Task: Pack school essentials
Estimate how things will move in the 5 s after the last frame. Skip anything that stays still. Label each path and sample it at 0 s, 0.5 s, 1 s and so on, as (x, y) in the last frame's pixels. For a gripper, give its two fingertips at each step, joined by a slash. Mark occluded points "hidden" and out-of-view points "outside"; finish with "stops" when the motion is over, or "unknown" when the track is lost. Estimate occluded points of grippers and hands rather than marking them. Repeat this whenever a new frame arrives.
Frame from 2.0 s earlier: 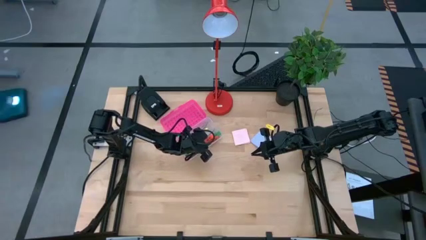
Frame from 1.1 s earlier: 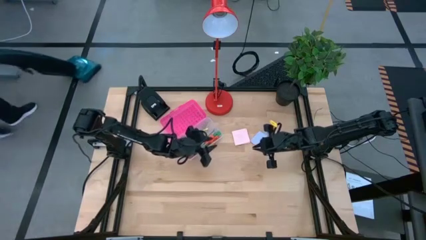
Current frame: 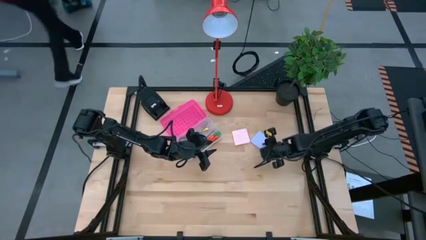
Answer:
blue sticky note pad: (259, 139) (259, 139) (257, 140) (251, 139) (247, 147) (244, 153) (242, 155) (240, 157) (241, 160) stops
robot's left gripper: (213, 142)/(217, 150) (213, 142)/(217, 150) (213, 142)/(217, 150) (213, 142)/(217, 150) (221, 146)/(223, 155) (236, 154)/(236, 164) (237, 158)/(237, 164) (236, 157)/(236, 167) (234, 157)/(232, 165) (234, 158)/(234, 162) (238, 162)/(237, 164)
robot's right gripper: (263, 148)/(262, 144) (261, 145)/(261, 144) (258, 140)/(258, 140) (252, 136)/(252, 136) (248, 142)/(248, 142) (245, 153)/(245, 153) (243, 155)/(243, 155) stops

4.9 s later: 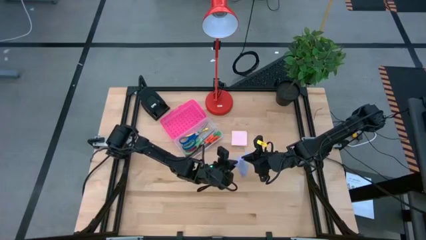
blue sticky note pad: (243, 165) (239, 154) (228, 145) (210, 132) (205, 127) (204, 126) (205, 127) (206, 129) (206, 129) hidden hidden
robot's left gripper: (238, 161)/(237, 164) (235, 158)/(235, 158) (224, 146)/(224, 147) (204, 135)/(204, 135) (204, 129)/(205, 129) (202, 127)/(202, 127) (201, 128)/(203, 131) (202, 133)/(205, 138) (207, 134)/(211, 139) (211, 134)/(212, 135) (215, 131)/(215, 131)
robot's right gripper: (242, 158)/(242, 158) (245, 161)/(244, 158) (245, 160)/(244, 151) (247, 154)/(247, 146) (250, 152)/(250, 144) stops

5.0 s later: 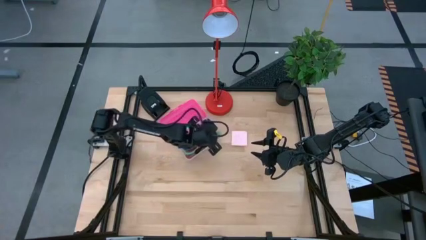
robot's left gripper: (215, 131)/(215, 131) (211, 135)/(211, 135) (216, 133)/(216, 133) (229, 132)/(229, 132) (234, 135)/(234, 135) (239, 138)/(240, 139) (238, 137)/(238, 138) (237, 138)/(237, 139) (237, 138)/(237, 139) (237, 138)/(237, 139) (239, 141)/(239, 143)
robot's right gripper: (251, 152)/(252, 143) (251, 152)/(252, 143) (252, 152)/(253, 143) (251, 157)/(250, 149) (254, 153)/(253, 145) (248, 153)/(247, 145) (246, 149)/(246, 145) (244, 147)/(243, 143) (245, 146)/(244, 141) stops

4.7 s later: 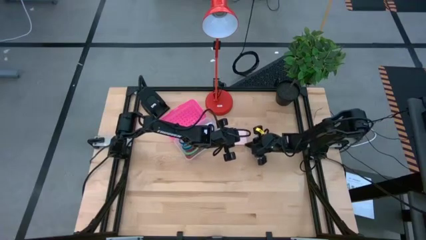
pink sticky note pad: (239, 138) (240, 138) (240, 137) (239, 139) (238, 141) (237, 142) (237, 148) (237, 155) stops
robot's left gripper: (237, 138)/(237, 139) (239, 141)/(240, 147) (242, 140)/(243, 148) (238, 141)/(239, 149) (236, 142)/(237, 149) (232, 144)/(233, 152) (232, 155)/(231, 163) (231, 155)/(229, 162) (231, 152)/(230, 159) (234, 150)/(233, 157) (234, 145)/(234, 152)
robot's right gripper: (245, 143)/(245, 143) (246, 142)/(246, 142) (246, 141)/(246, 141) (246, 140)/(246, 140) (246, 134)/(246, 134) (242, 136)/(242, 136) (244, 150)/(244, 150) (243, 152)/(243, 152) stops

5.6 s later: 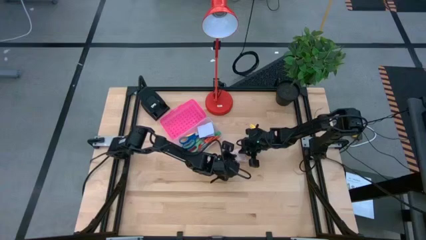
pink sticky note pad: (238, 156) (237, 153) (216, 139) (204, 134) (200, 133) (196, 133) (198, 134) (201, 135) (203, 136) stops
robot's left gripper: (237, 155)/(236, 157) (236, 154)/(236, 154) (216, 137)/(216, 138) (202, 131)/(202, 131) (201, 128)/(201, 128) (196, 133)/(196, 134) (197, 129)/(197, 129) (200, 134)/(200, 136) (199, 136)/(201, 141) (197, 135)/(200, 144) (208, 133)/(209, 136)
robot's right gripper: (243, 153)/(243, 153) (251, 147)/(251, 140) (258, 143)/(258, 134) stops

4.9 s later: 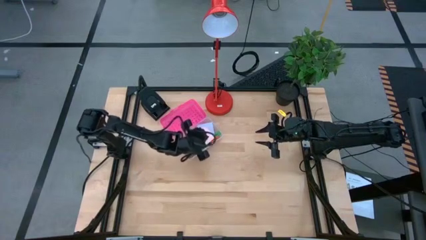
robot's left gripper: (206, 133)/(208, 137) (207, 136)/(207, 136) (183, 131)/(183, 132) (179, 149)/(179, 149) (175, 149)/(175, 149) (175, 149)/(175, 149) (174, 148)/(174, 148) stops
robot's right gripper: (256, 141)/(256, 132) (255, 140)/(256, 131) (255, 132)/(255, 131) (264, 133)/(264, 133) (265, 140)/(265, 140) stops

